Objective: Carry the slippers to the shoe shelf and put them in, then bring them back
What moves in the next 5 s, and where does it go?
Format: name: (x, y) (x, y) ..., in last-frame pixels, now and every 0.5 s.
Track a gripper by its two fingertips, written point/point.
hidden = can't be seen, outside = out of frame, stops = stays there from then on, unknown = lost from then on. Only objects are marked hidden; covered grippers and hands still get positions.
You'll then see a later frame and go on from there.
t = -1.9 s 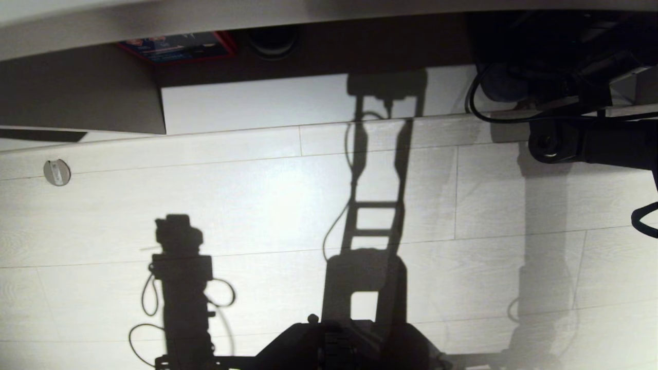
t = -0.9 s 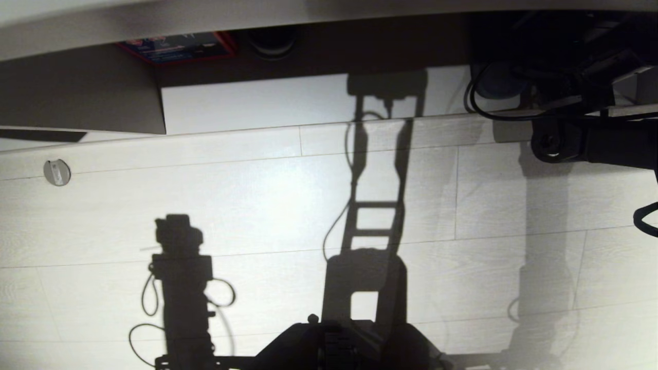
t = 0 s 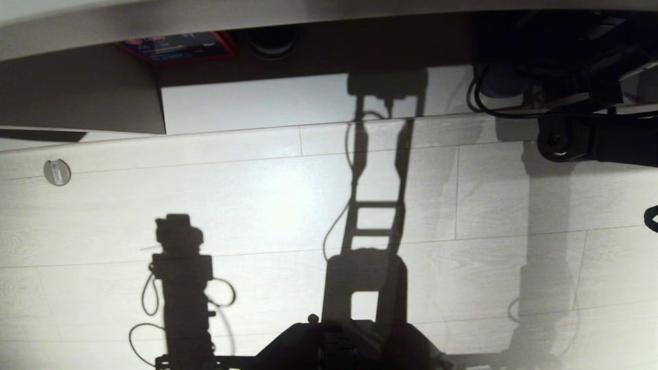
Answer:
blue-grey slipper: (502, 37) (530, 27) (549, 36) (553, 72) (586, 108) (606, 159) (625, 233) (642, 307) (628, 355) (613, 366) (616, 366)
blue-grey slipper: (570, 34) (596, 26) (617, 36) (627, 64) (647, 76) (647, 74) (652, 144) (656, 216) (656, 290) (652, 334) (653, 334)
robot's right gripper: outside outside outside (576, 17)/(579, 17) (608, 53)/(610, 53) (618, 110)/(621, 110) (655, 174)/(657, 174) outside outside outside outside

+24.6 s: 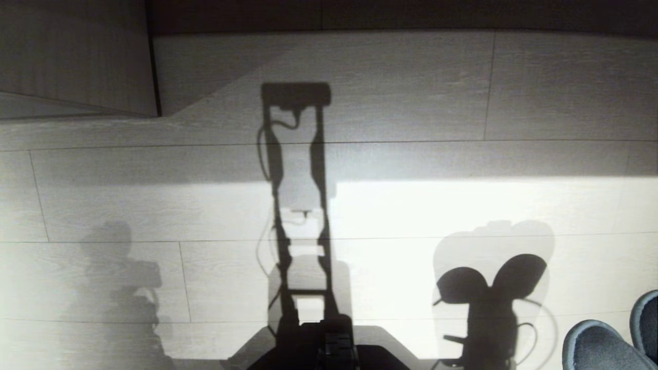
blue-grey slipper: (616, 366) (616, 366) (616, 366) (619, 365) (644, 328) (635, 231) (599, 152) (559, 94) (522, 64) (496, 64) (492, 65)
blue-grey slipper: (653, 334) (653, 334) (653, 334) (654, 331) hidden (653, 113) (646, 95) (630, 69) (596, 55) (567, 58) (563, 59)
robot's right gripper: outside outside outside outside outside outside (618, 119)/(621, 119) (588, 61)/(591, 61) (556, 20)/(559, 20) (529, 36)/(531, 36) (522, 40)/(532, 40)

